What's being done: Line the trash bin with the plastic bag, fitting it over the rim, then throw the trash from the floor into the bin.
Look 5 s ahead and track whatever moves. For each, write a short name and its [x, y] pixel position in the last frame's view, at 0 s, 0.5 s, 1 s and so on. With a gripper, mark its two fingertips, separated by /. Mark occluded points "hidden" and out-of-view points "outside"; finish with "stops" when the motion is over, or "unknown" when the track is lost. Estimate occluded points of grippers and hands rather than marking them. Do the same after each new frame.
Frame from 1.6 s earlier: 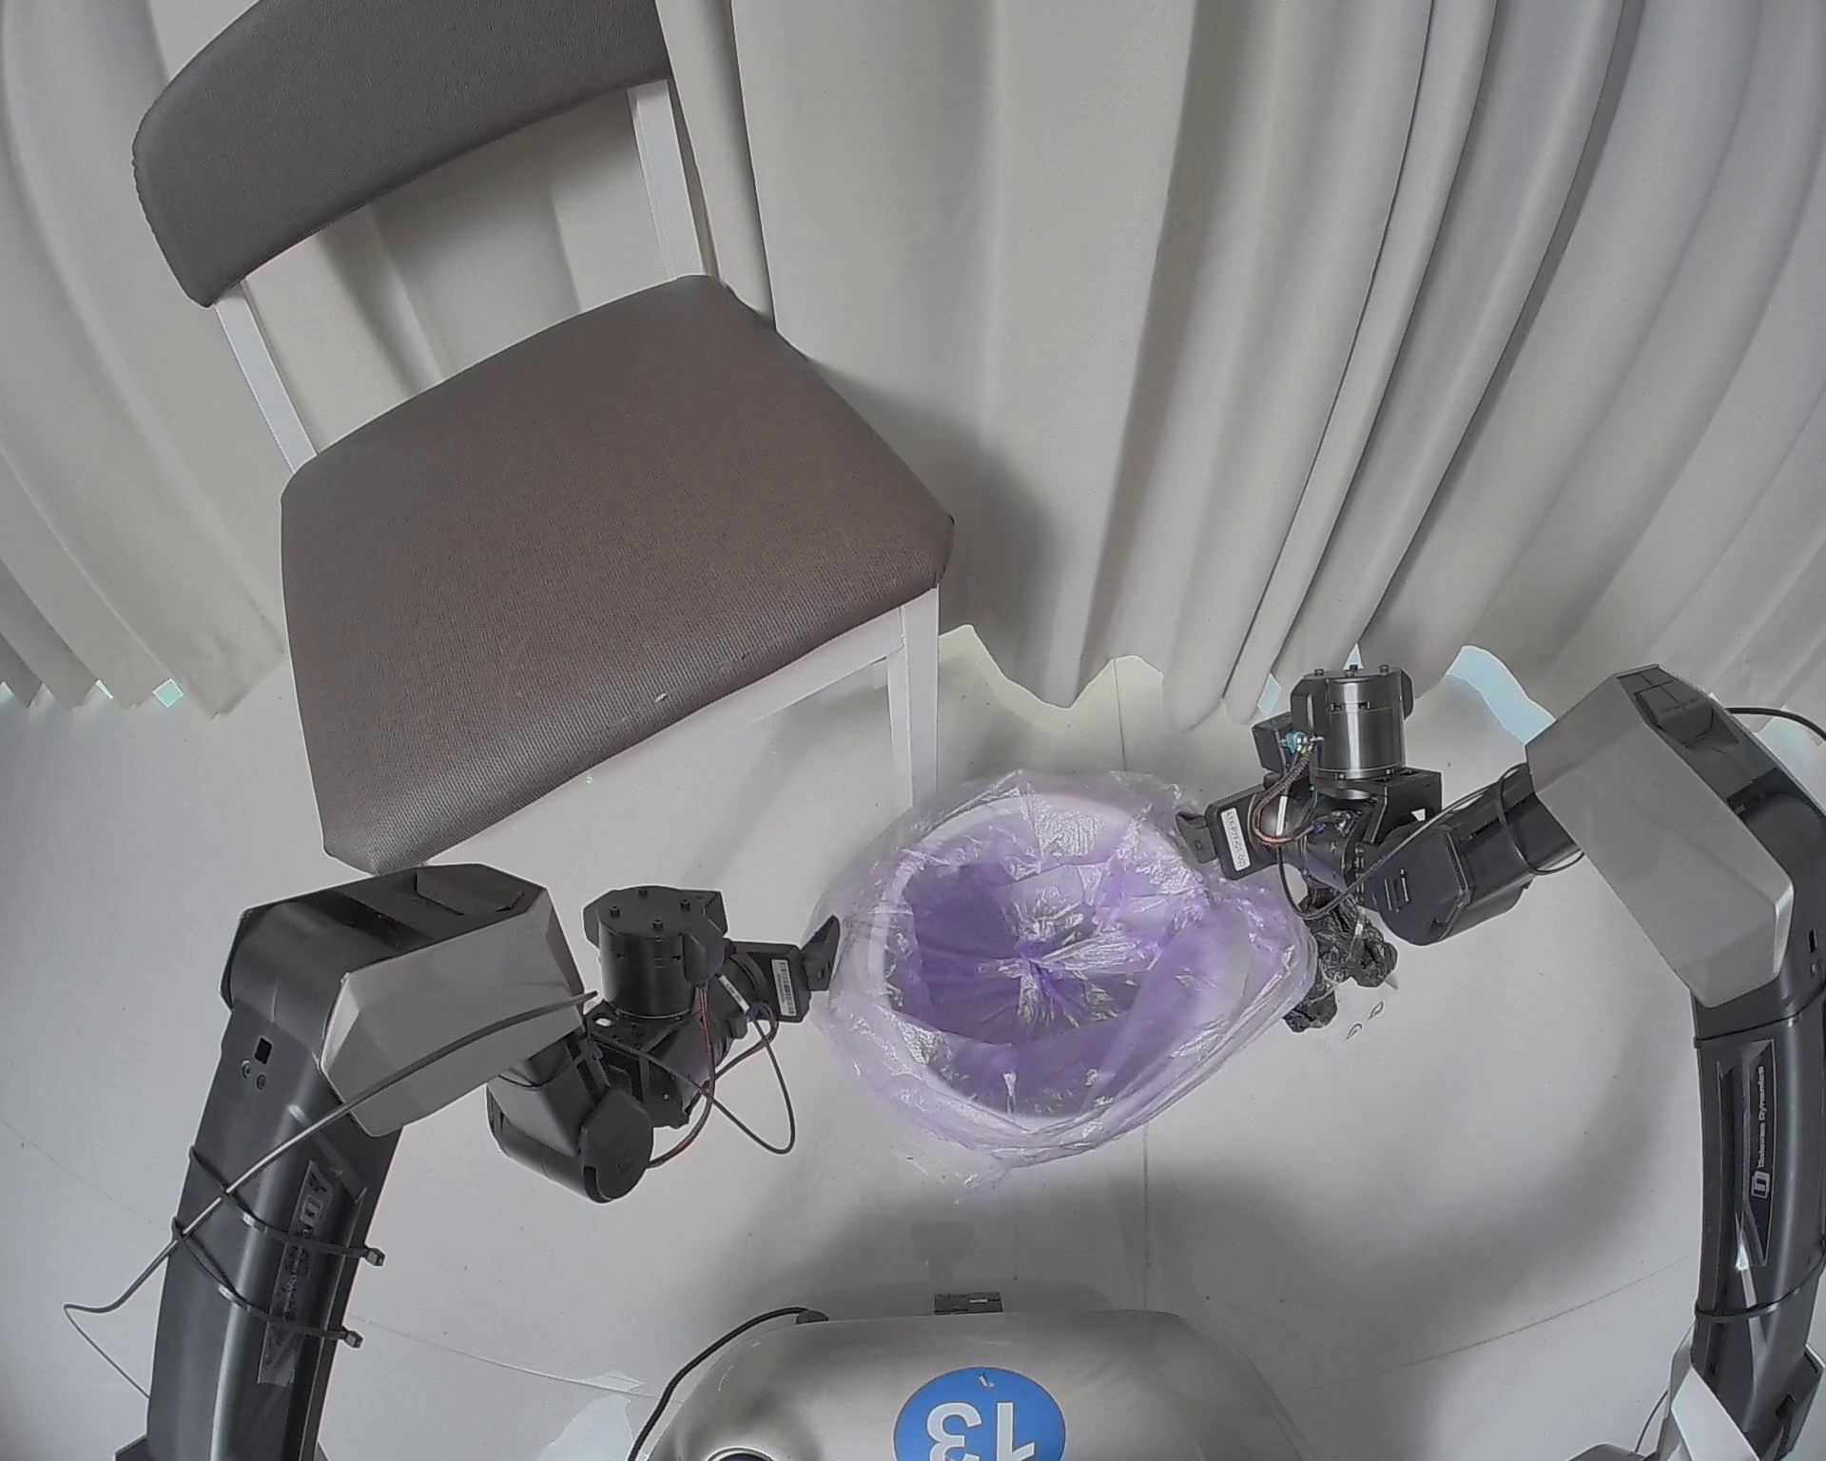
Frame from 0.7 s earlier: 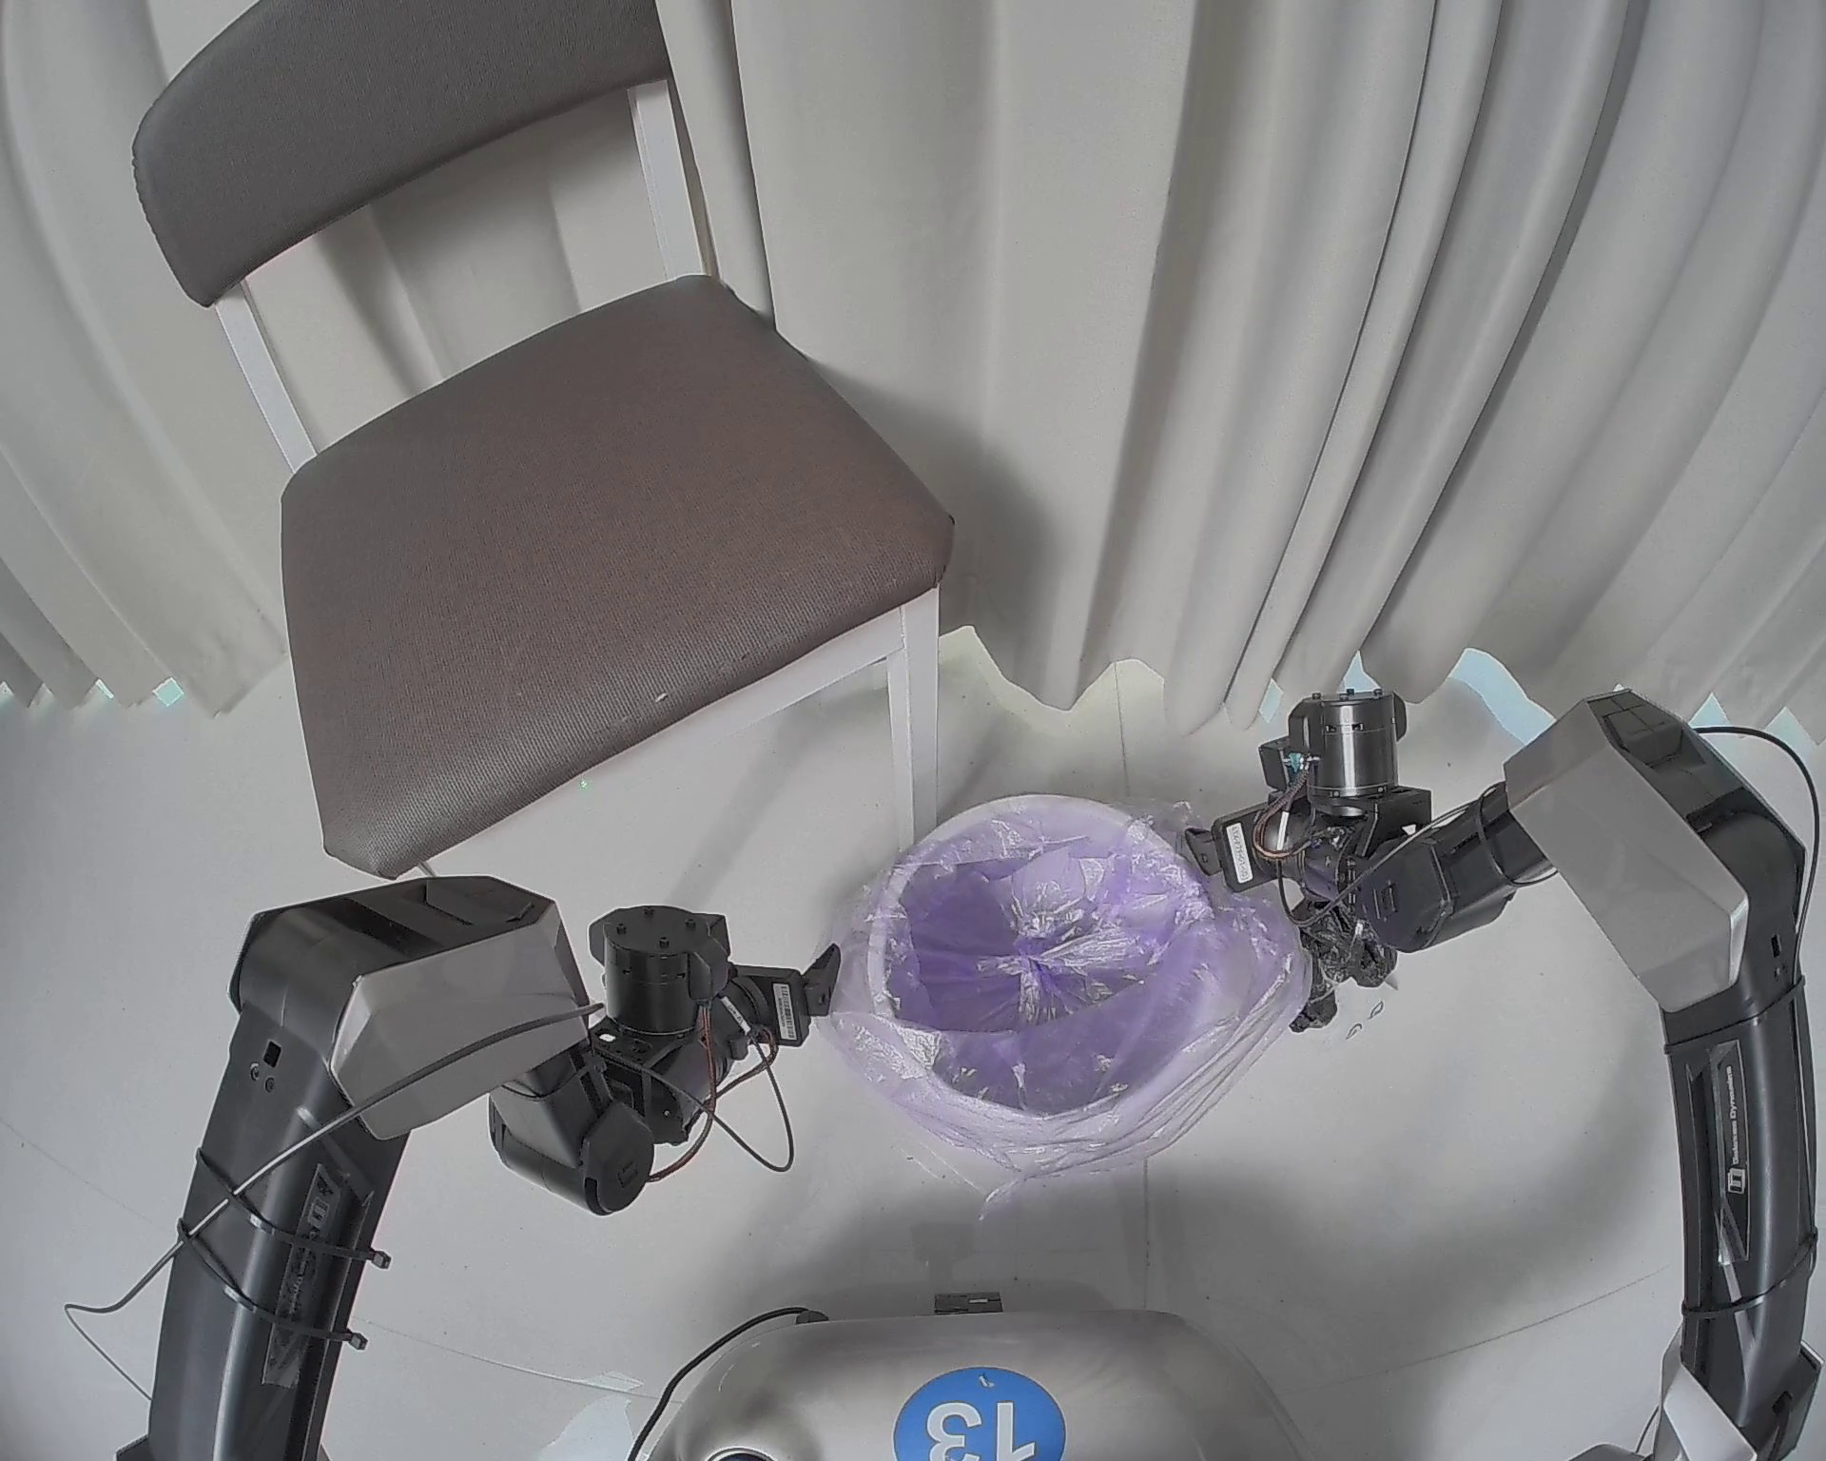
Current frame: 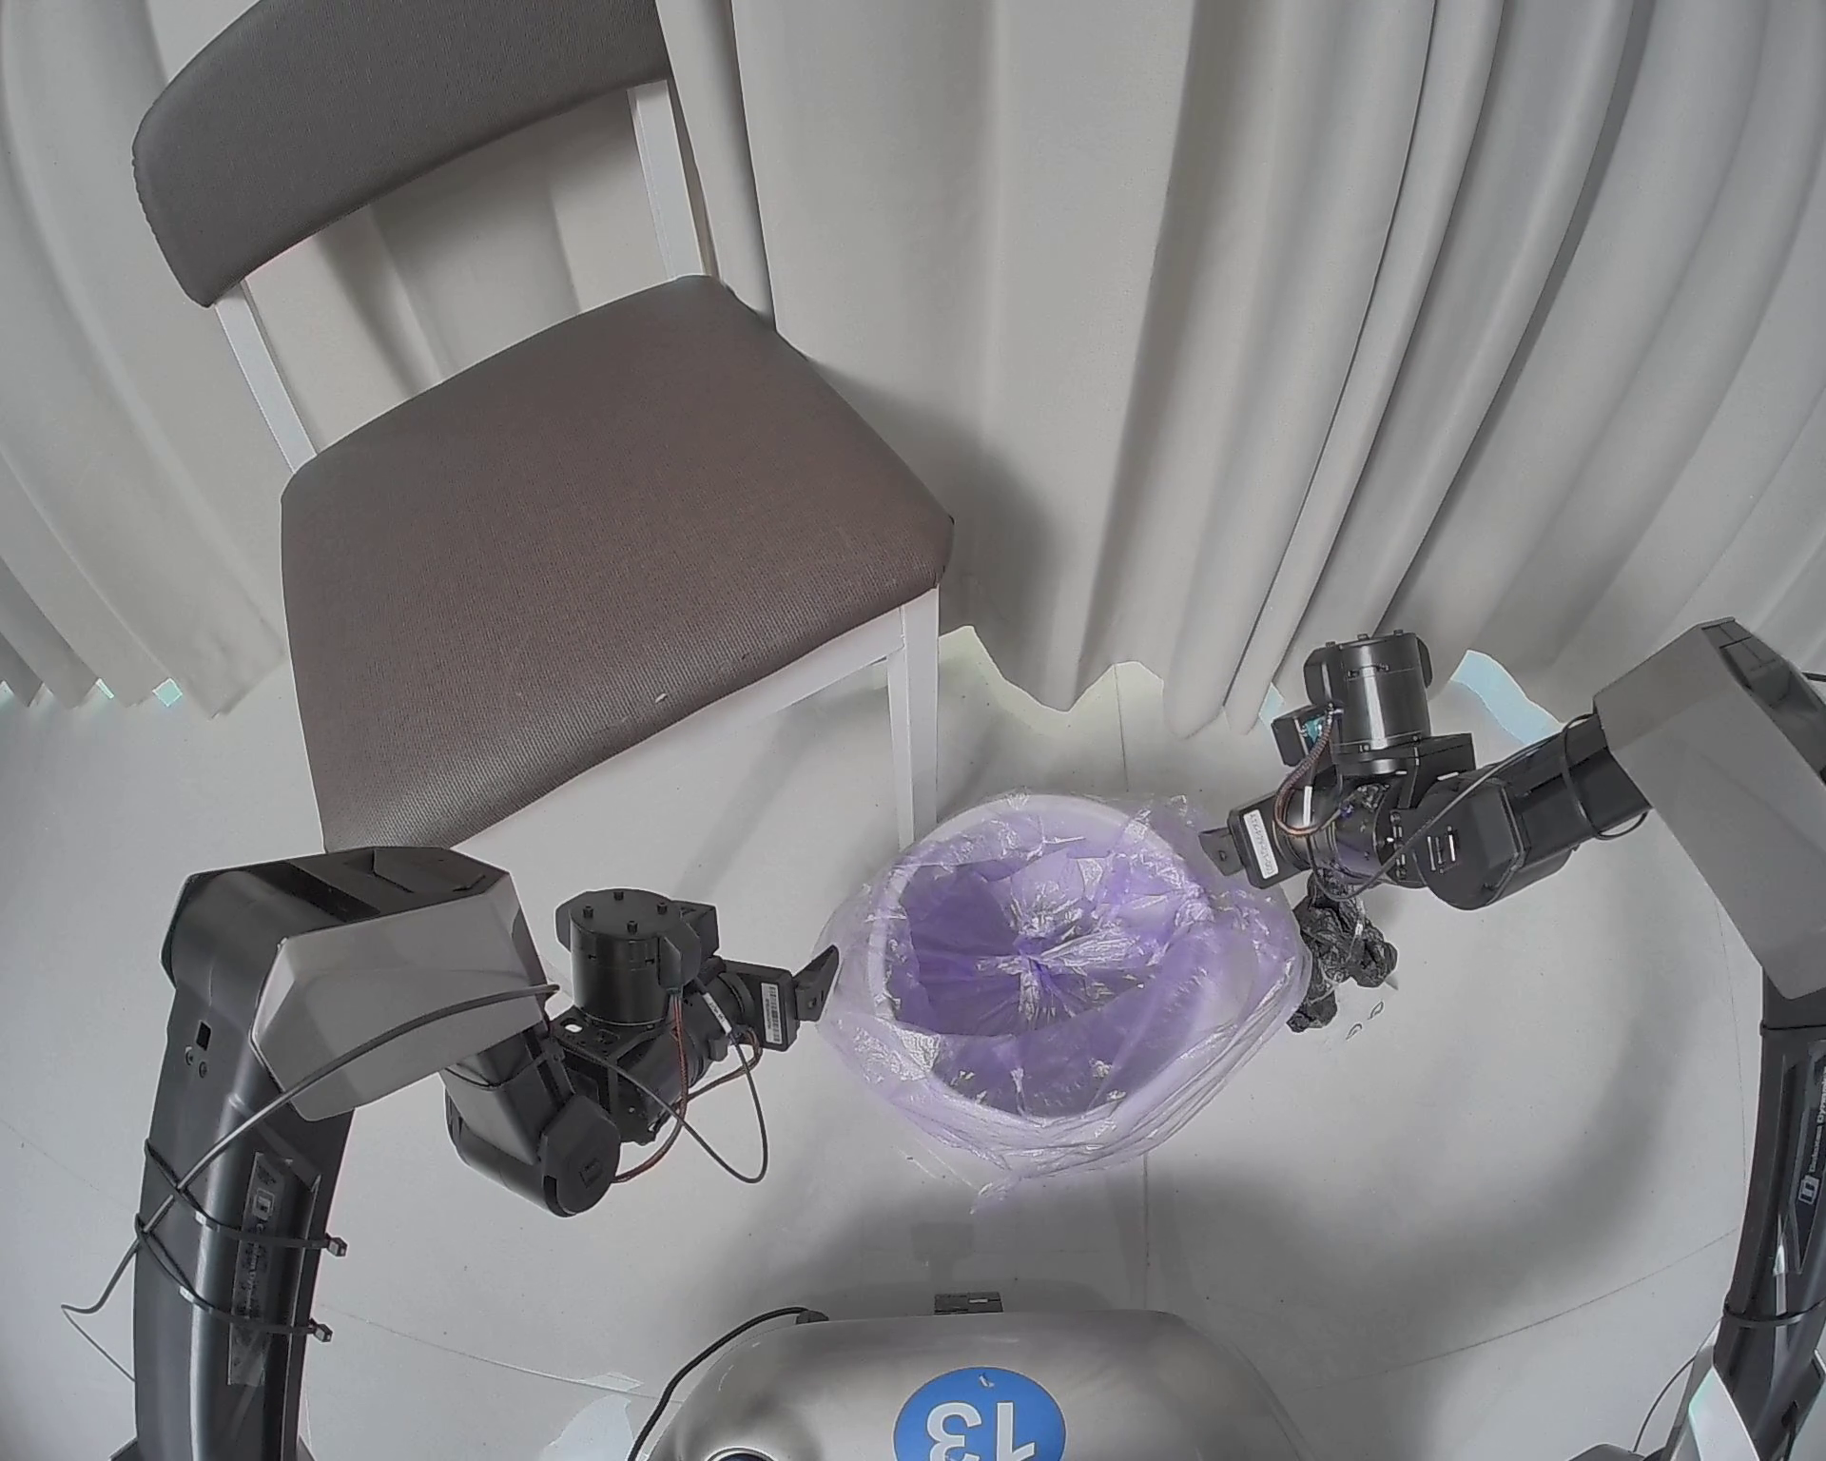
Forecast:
robot's left gripper: [711, 943]/[832, 968] [723, 987]/[843, 1024] [743, 1014]/[861, 1054] [736, 1017]/[852, 1054] [718, 981]/[837, 1009] [710, 972]/[829, 996] [738, 1058]/[837, 1125] [786, 1089]/[883, 1173] [872, 1132]/[983, 1217] [916, 1147]/[1039, 1214] [948, 1148]/[997, 1173]
robot's right gripper: [1215, 850]/[1330, 799] [1260, 945]/[1374, 880] [1238, 980]/[1352, 923] [1219, 993]/[1331, 948] [1209, 1002]/[1320, 966] [1238, 1019]/[1351, 976] [1249, 1096]/[1367, 1039] [1217, 1135]/[1338, 1073] [1219, 1135]/[1340, 1074] [1220, 1126]/[1341, 1068] [1222, 1120]/[1343, 1063]

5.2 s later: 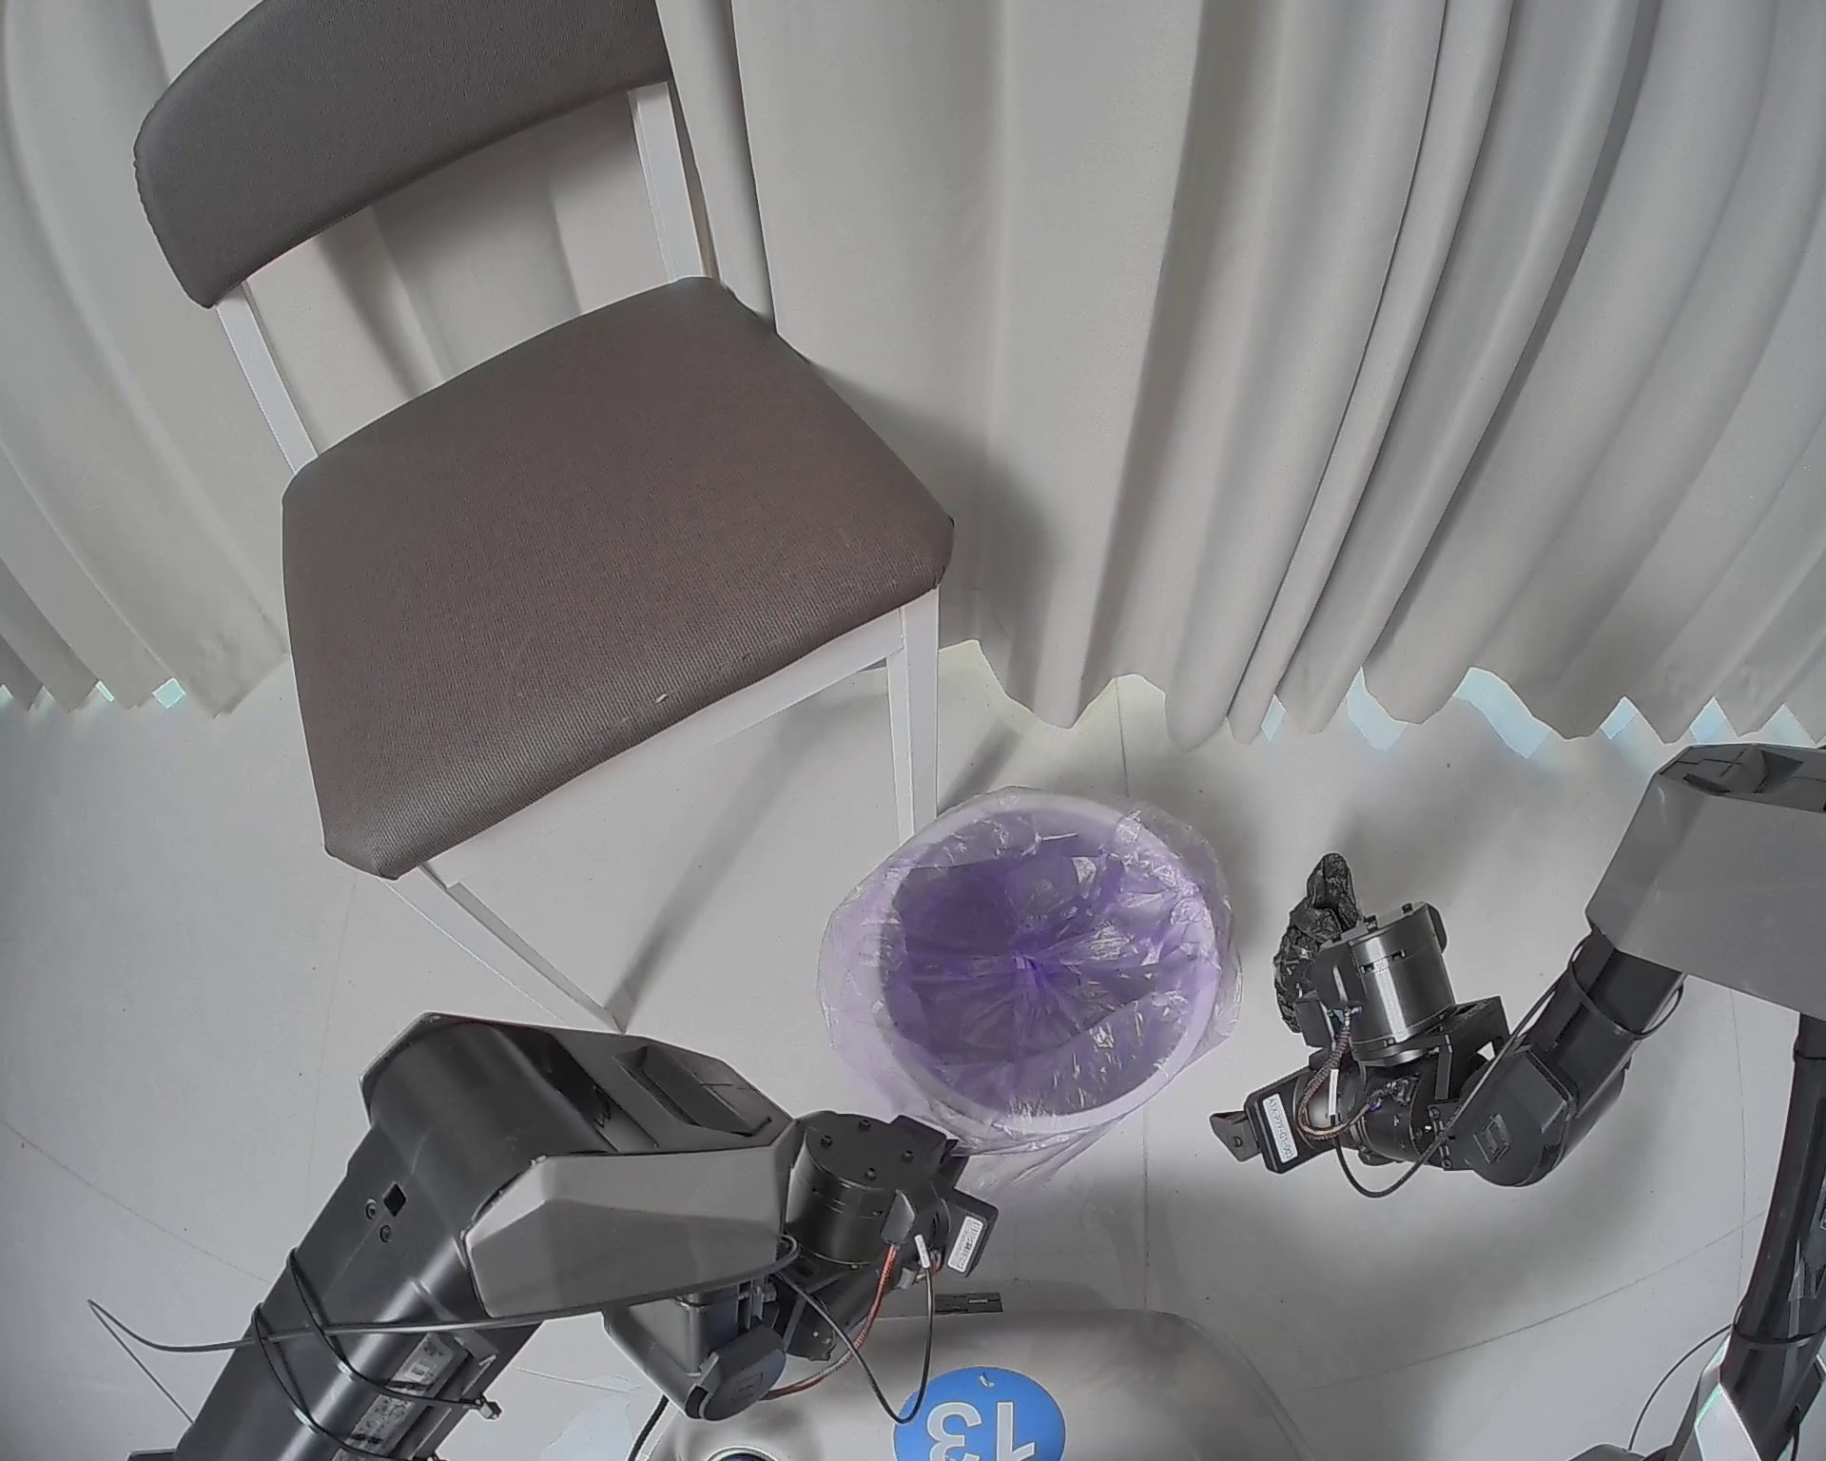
robot's left gripper: [950, 1151]/[956, 1154] [870, 1105]/[875, 1107] [811, 1033]/[816, 1035] [816, 971]/[821, 972] [826, 970]/[832, 971] [862, 954]/[867, 955] [868, 954]/[873, 955] [869, 955]/[874, 956] [867, 944]/[872, 945] [795, 934]/[903, 961] [759, 938]/[866, 976]
robot's right gripper: [1222, 1120]/[1343, 1062] [1231, 1105]/[1352, 1049] [1241, 1052]/[1361, 1002] [1232, 1011]/[1352, 967] [1239, 990]/[1357, 951] [1224, 999]/[1339, 958] [1182, 1004]/[1292, 965] [1177, 1028]/[1282, 987] [1231, 1026]/[1336, 986] [1250, 1017]/[1356, 977] [1269, 1019]/[1376, 979]

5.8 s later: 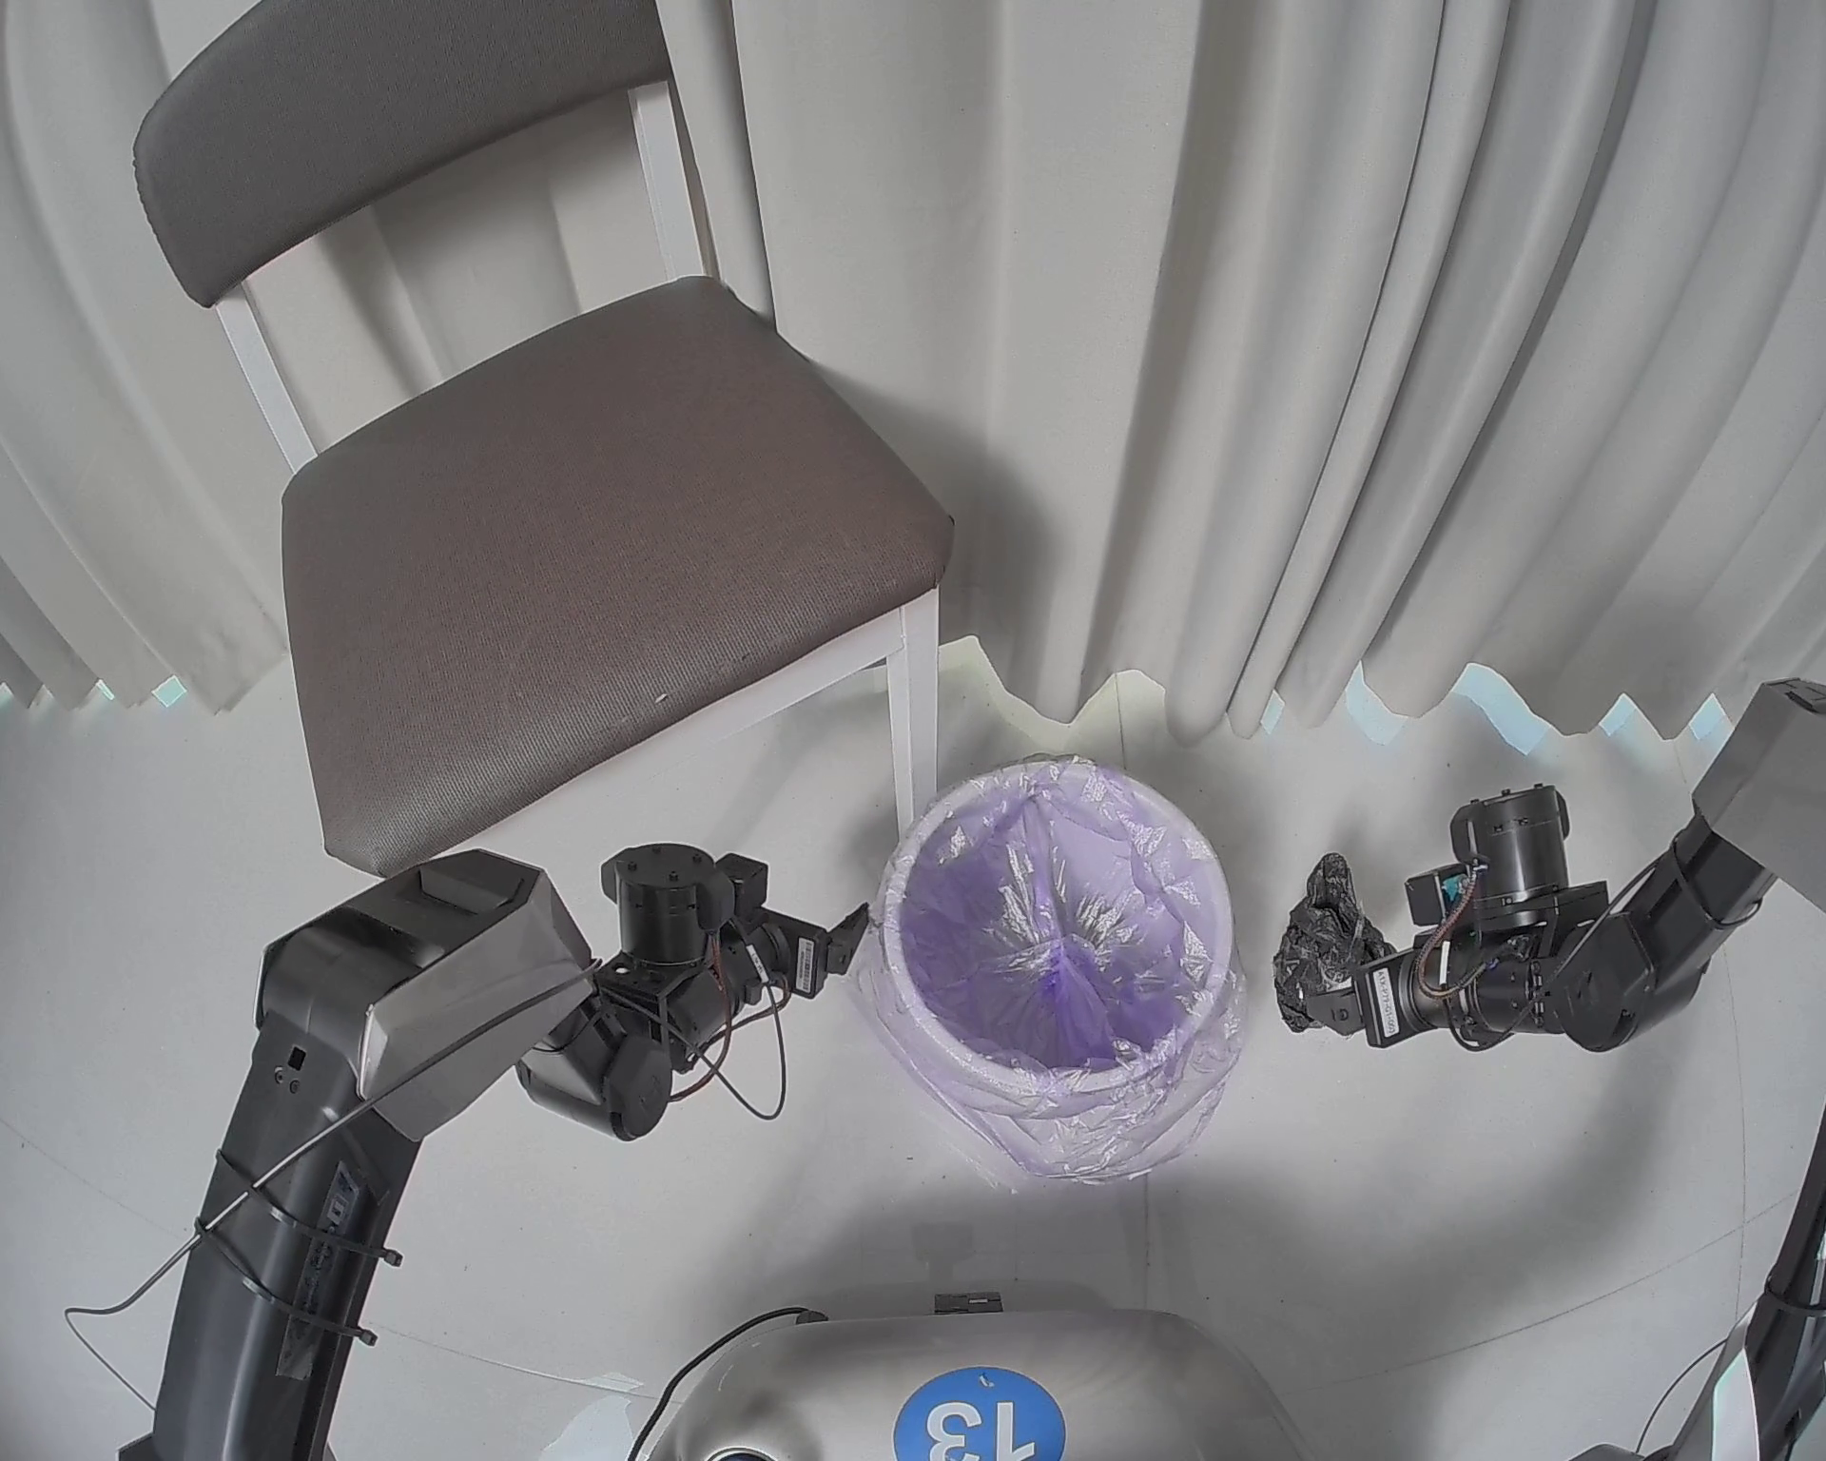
robot's left gripper: [763, 878]/[872, 916] [814, 886]/[920, 930] [752, 878]/[864, 919] [710, 881]/[828, 934] [628, 900]/[758, 953] [613, 850]/[746, 902] [610, 840]/[744, 891] [607, 838]/[741, 888] [608, 835]/[742, 885] [587, 824]/[721, 871] [563, 790]/[698, 833]
robot's right gripper: [1320, 1003]/[1430, 963] [1345, 1003]/[1455, 962] [1343, 996]/[1453, 957] [1292, 1065]/[1374, 964] [1226, 1135]/[1279, 1019] [1179, 1128]/[1218, 1018] [1191, 1063]/[1194, 1054] [1221, 1029]/[1223, 1024] [1218, 973]/[1219, 969] [1170, 939]/[1172, 935] [1162, 967]/[1172, 942]

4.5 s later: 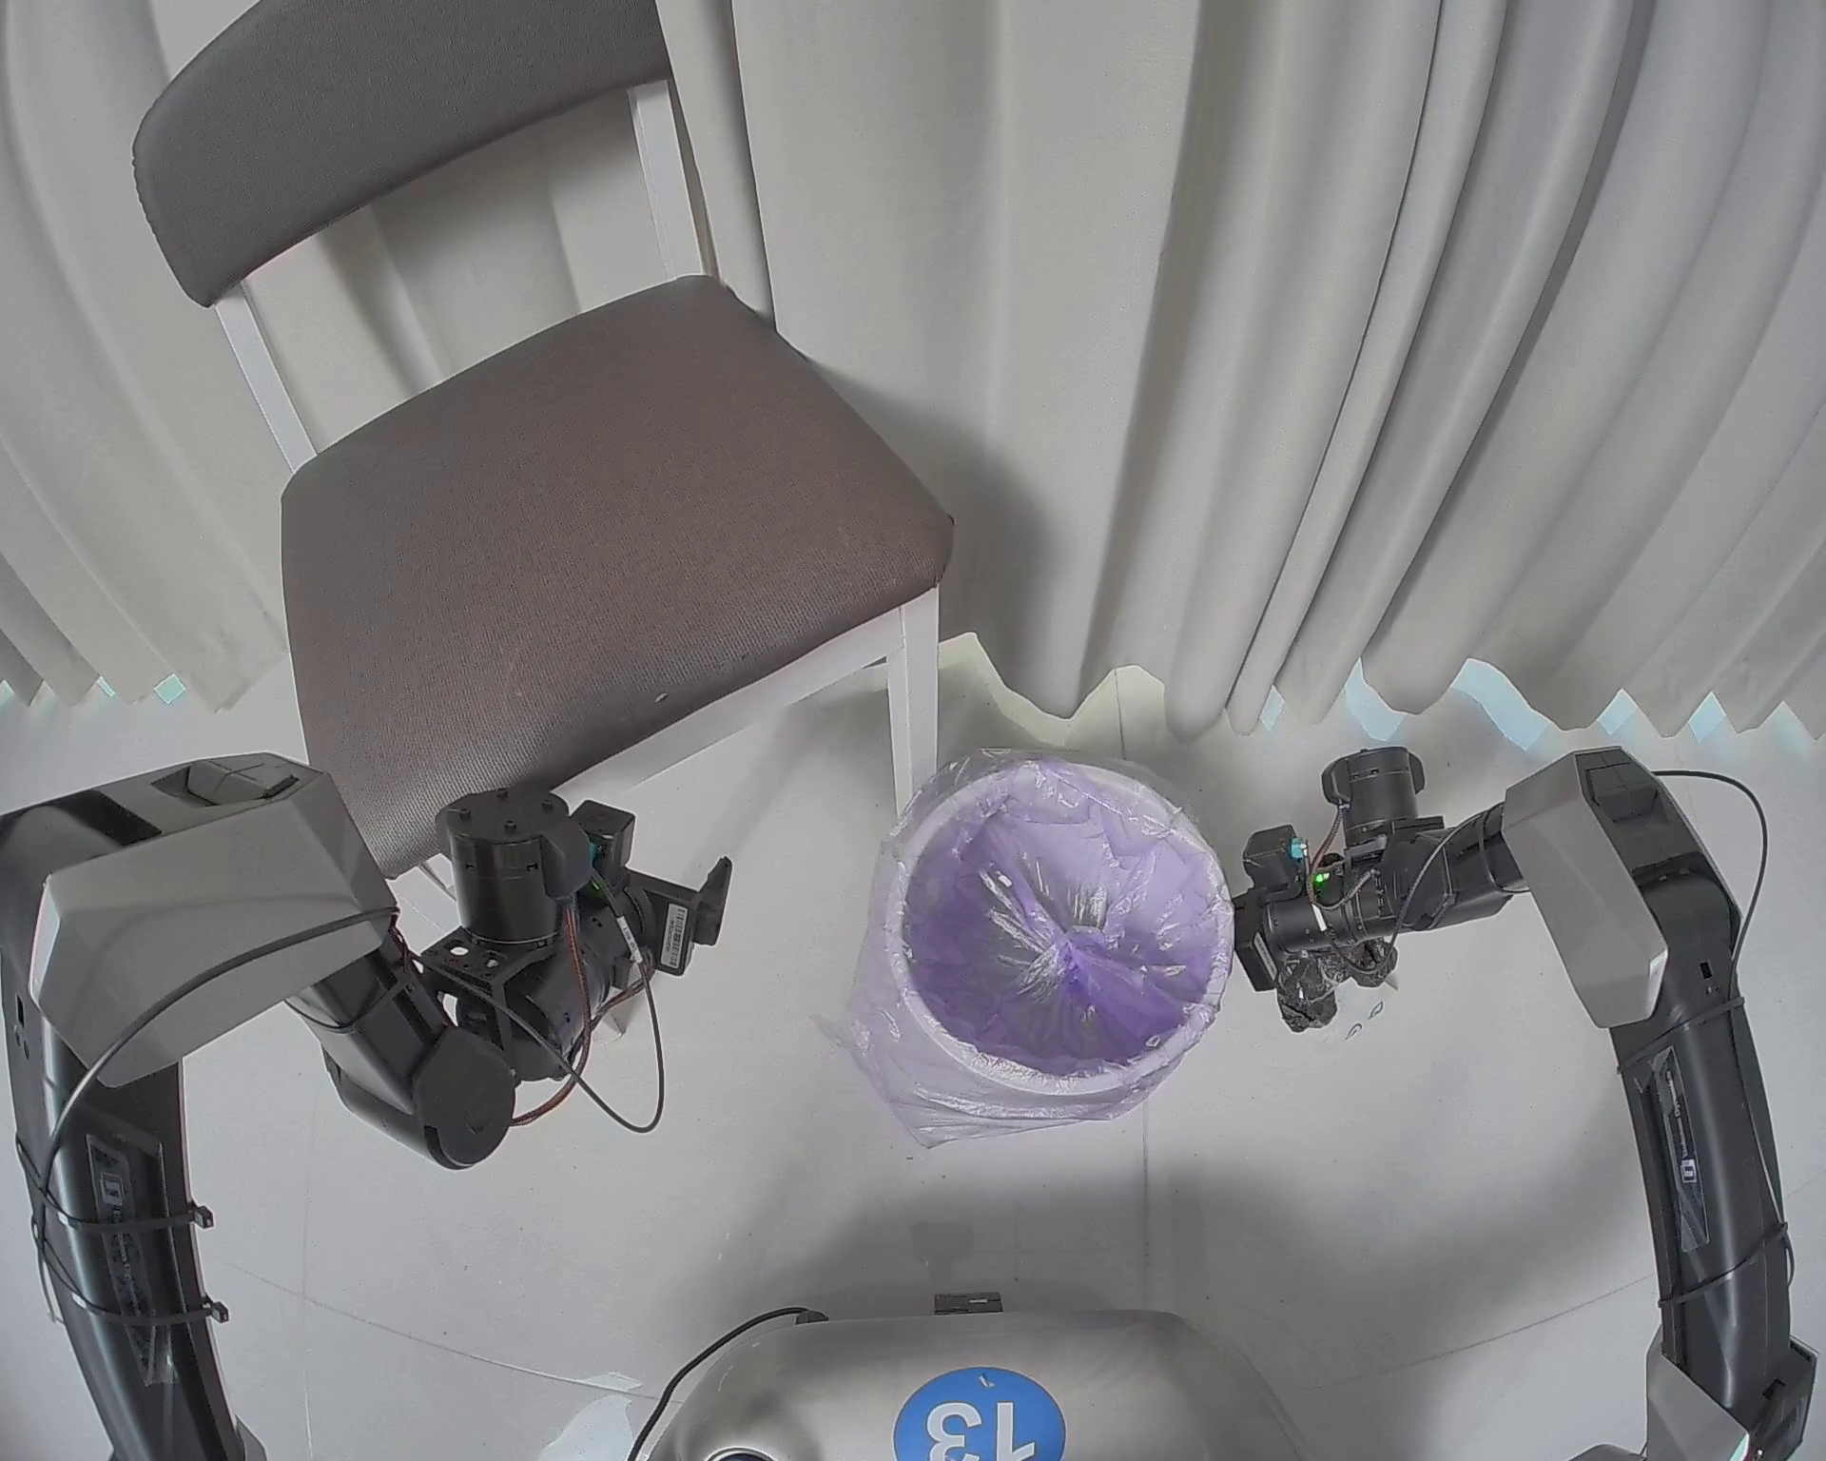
robot's left gripper: [587, 824]/[721, 871] [563, 790]/[698, 833] [575, 806]/[710, 852] [603, 862]/[736, 915] [672, 853]/[819, 931] [726, 781]/[894, 877] [680, 817]/[861, 893] [561, 895]/[741, 936] [541, 936]/[720, 990] [552, 948]/[733, 1006] [553, 946]/[734, 1006]
robot's right gripper: [1170, 939]/[1172, 935] [1162, 967]/[1172, 942] [1152, 999]/[1184, 924] [1165, 988]/[1196, 912] [1247, 897]/[1279, 809] [1358, 831]/[1421, 782] [1388, 886]/[1473, 873] [1350, 862]/[1448, 839] [1317, 898]/[1411, 890] [1296, 918]/[1385, 923] [1289, 922]/[1376, 932]

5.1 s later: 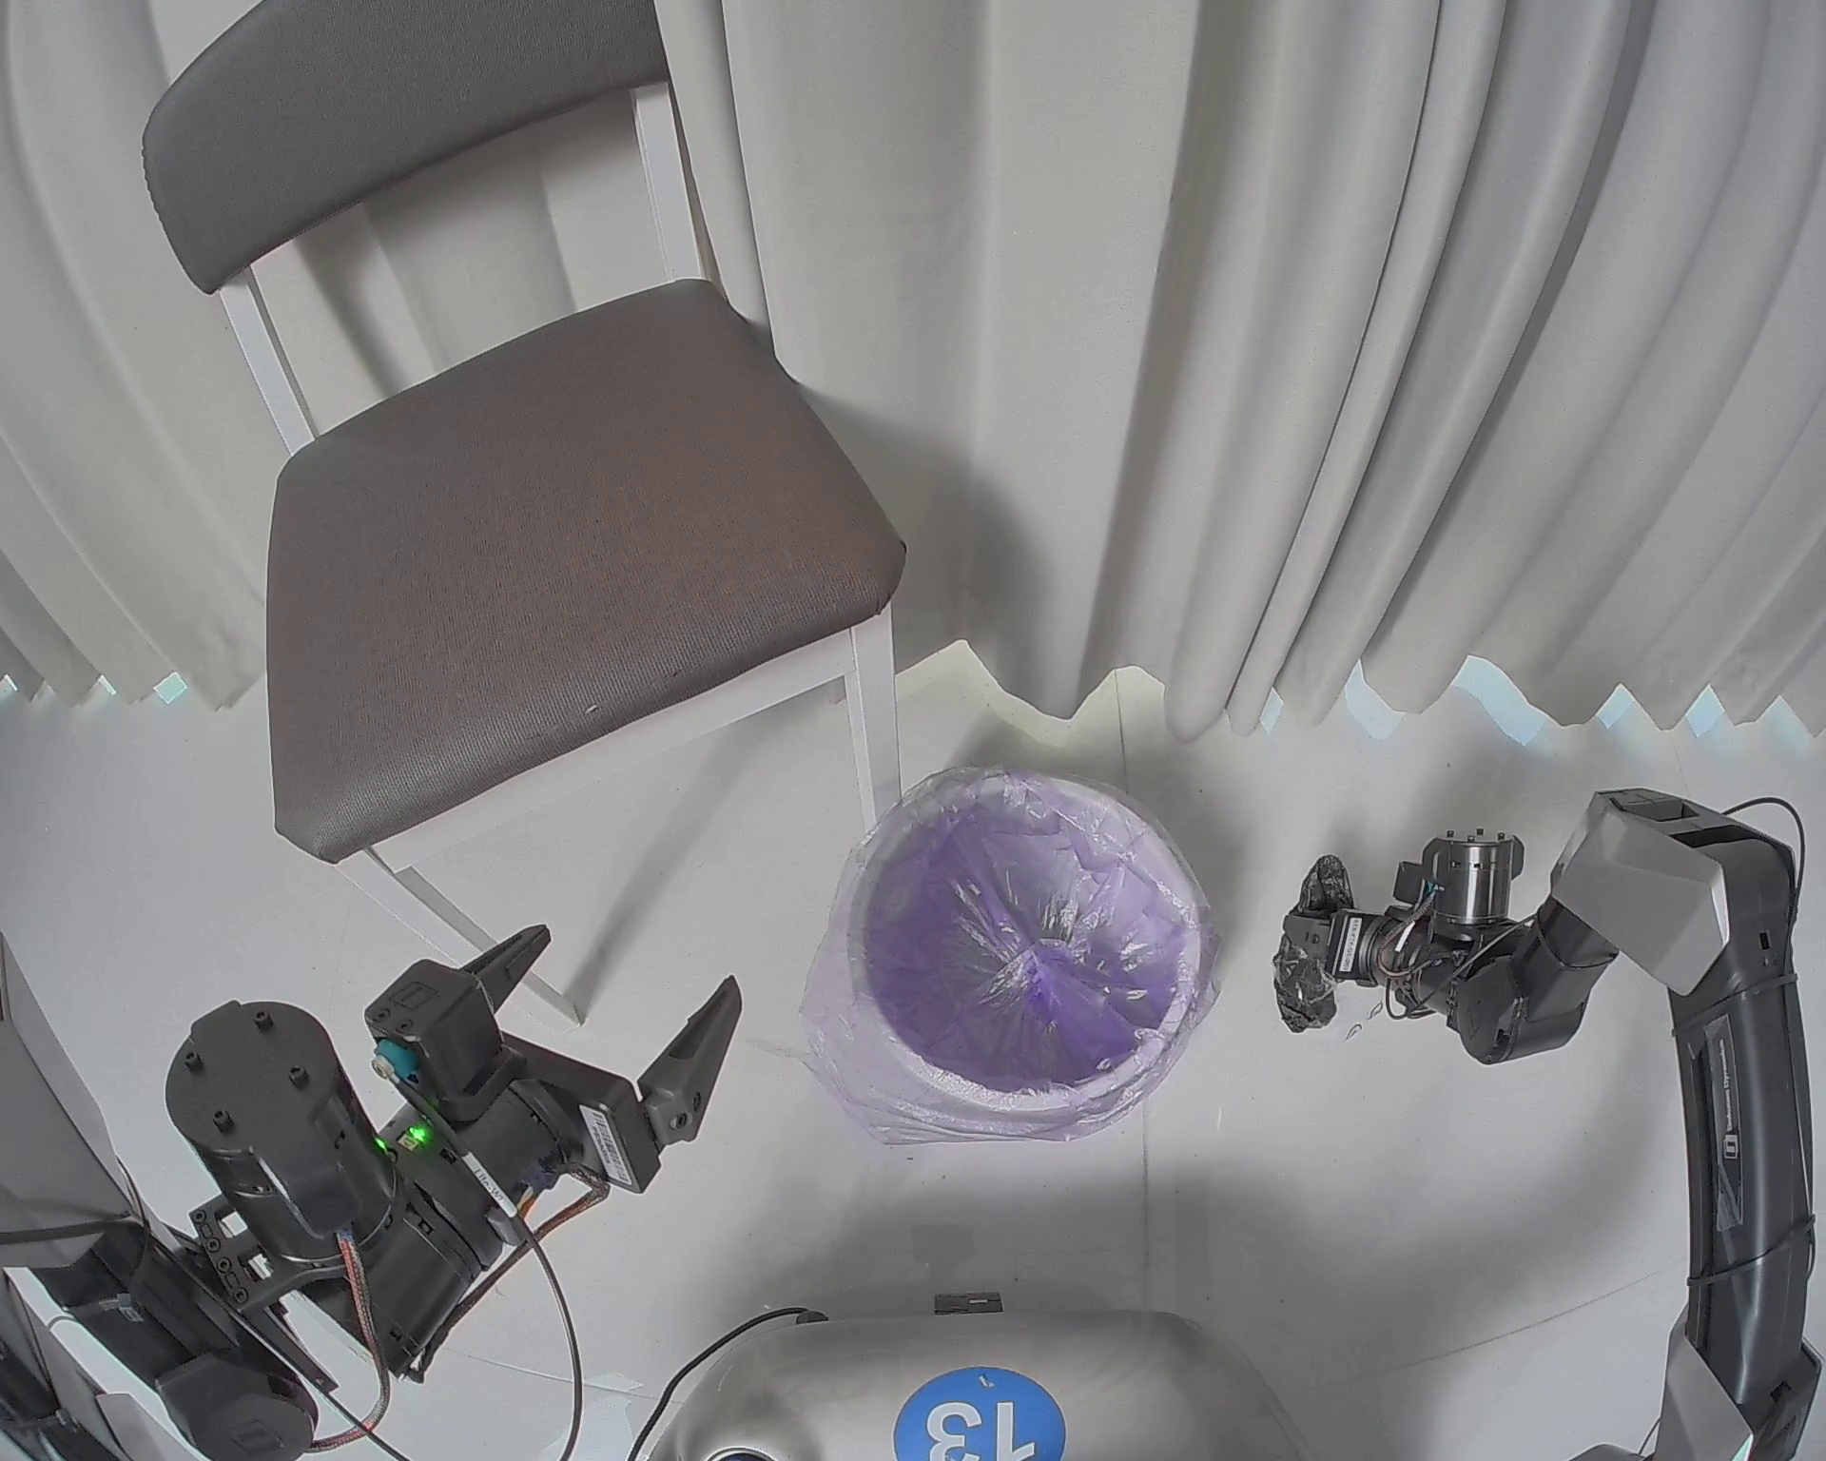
crumpled black plastic trash: [1330, 945] [1324, 938] [1315, 933] [1314, 935] [1310, 945] [1304, 956] [1318, 939] [1316, 941] [1348, 860] [1347, 783] [1180, 803]
robot's left gripper: [553, 945]/[734, 1004] [554, 950]/[734, 1006] [564, 965]/[742, 1021] [566, 970]/[744, 1027] [575, 976]/[754, 1036] [580, 988]/[762, 1056] [604, 983]/[794, 1063] [624, 989]/[817, 1076] [616, 981]/[808, 1071] [611, 973]/[805, 1065] [572, 924]/[772, 1025]
robot's right gripper: [1288, 924]/[1375, 935] [1279, 918]/[1365, 945] [1266, 914]/[1347, 951] [1275, 922]/[1336, 950] [1303, 938]/[1309, 940] [1296, 946]/[1301, 949] [1309, 926]/[1314, 928] [1305, 933]/[1311, 934] [1334, 824]/[1340, 823] [1358, 732]/[1365, 731] [1144, 760]/[1153, 756]

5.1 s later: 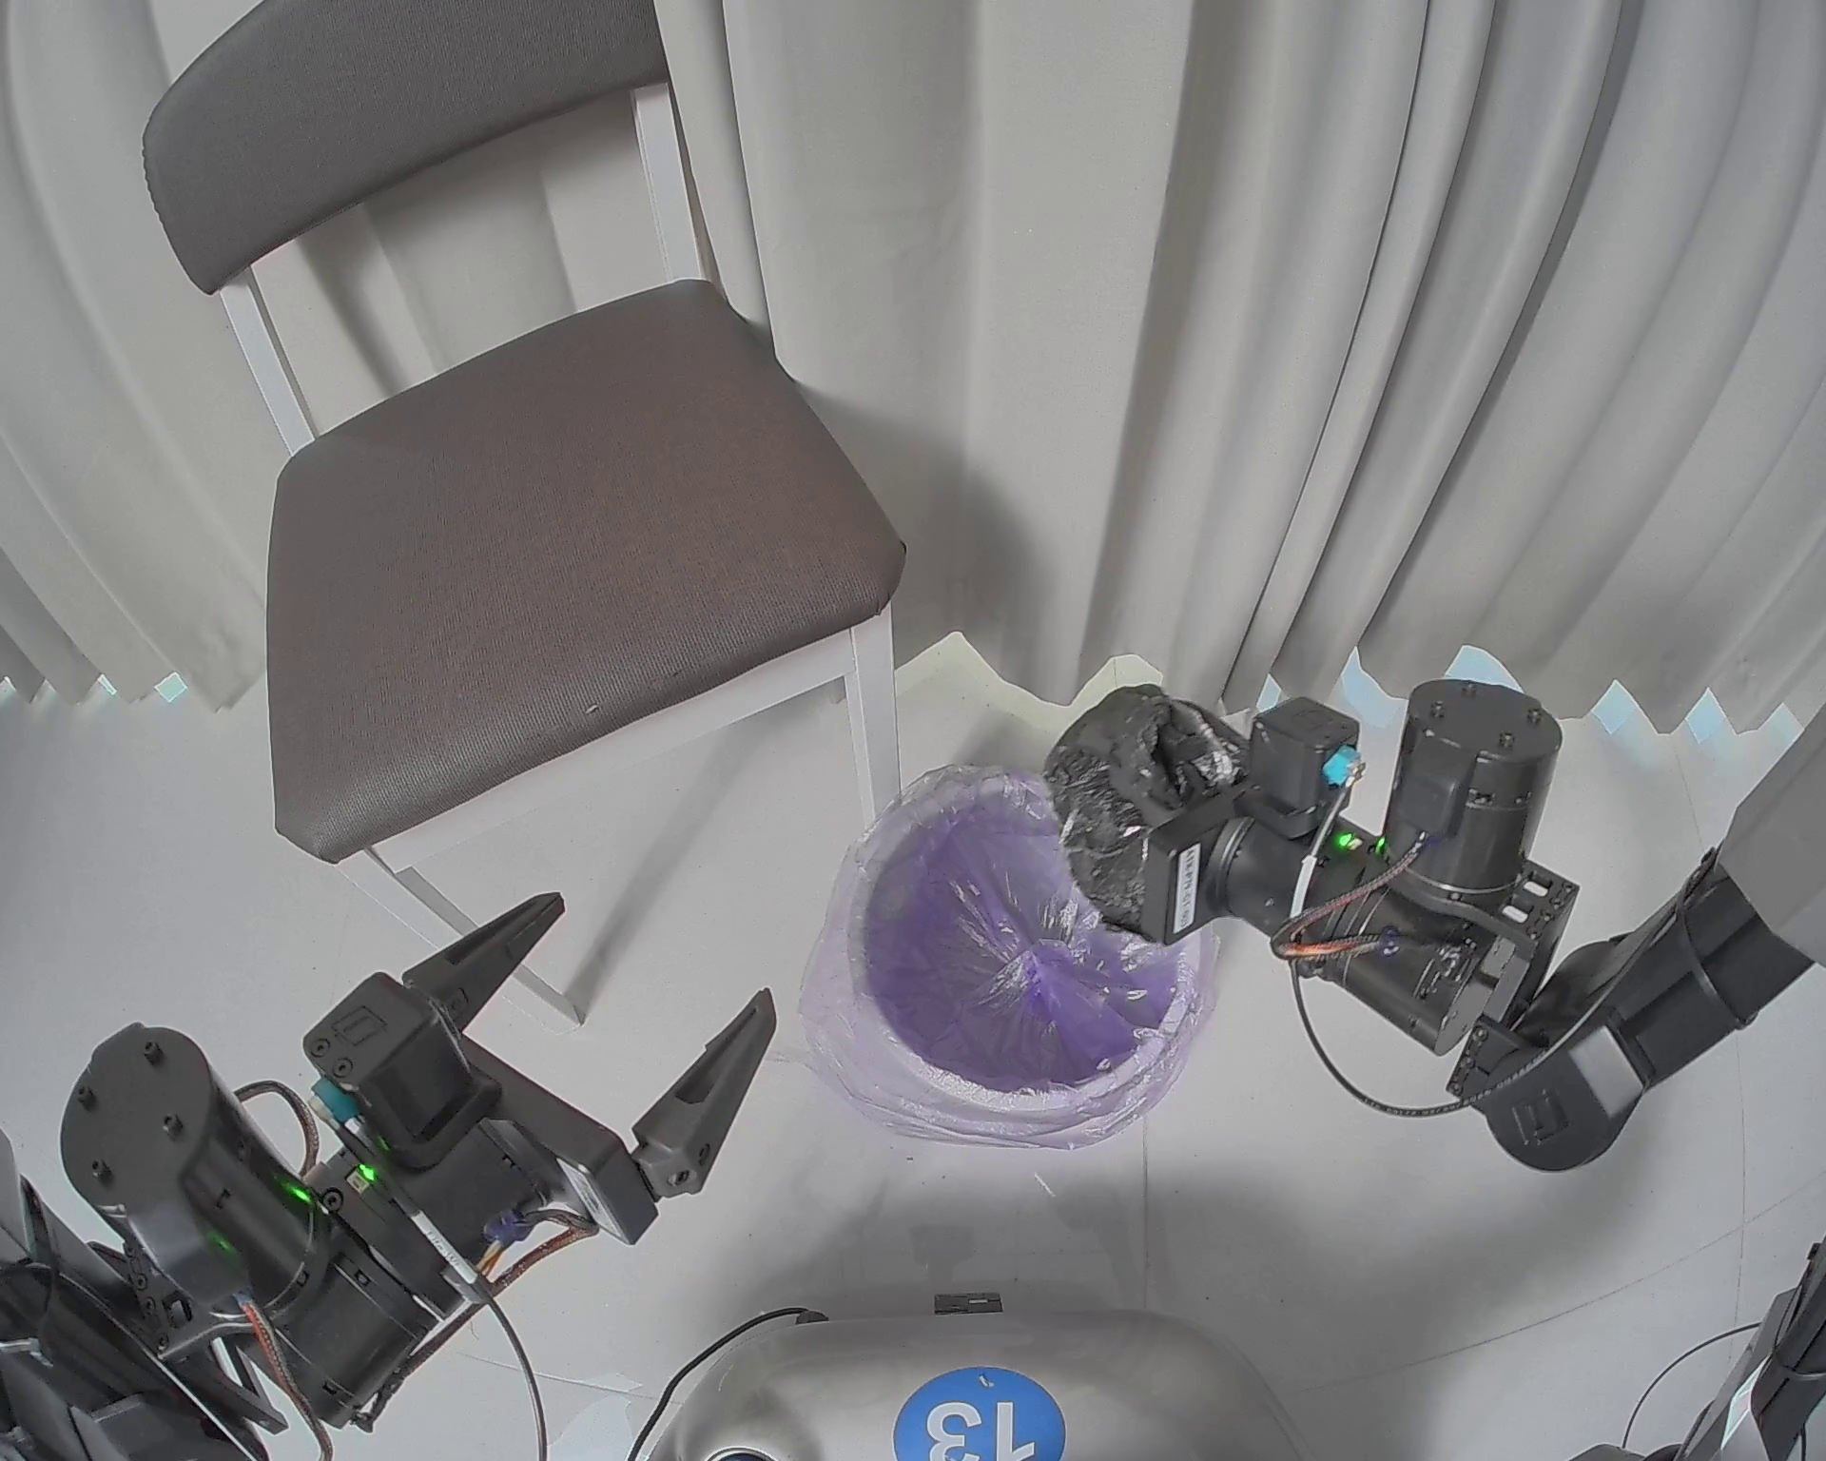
crumpled black plastic trash: [1147, 807] [1037, 899] [983, 976] [982, 999] [1004, 971] [991, 965] [960, 984] [944, 1002] [949, 1017] stops
brown chair with white frame: [536, 482] [536, 482] [536, 482] [536, 482] [536, 482] [536, 482] [536, 482] [541, 495] [552, 525] [563, 556] [547, 516]
robot's left gripper: [562, 910]/[765, 1018] [528, 879]/[735, 993] [530, 884]/[735, 996] [542, 911]/[734, 1014] [545, 917]/[735, 1019] [545, 915]/[736, 1019] [546, 916]/[737, 1021] [551, 932]/[741, 1037] [593, 971]/[772, 1062] [664, 1036]/[823, 1078] [655, 1053]/[814, 1091]
robot's right gripper: [1095, 782]/[1105, 778] [997, 891]/[1007, 886] [954, 948]/[962, 944] [959, 984]/[966, 981] [983, 948]/[990, 945] [1016, 904]/[1024, 901] [980, 899]/[1017, 887] [949, 913]/[1077, 874] [1072, 926]/[1196, 866] [1163, 851]/[1291, 805] [1198, 847]/[1327, 789]

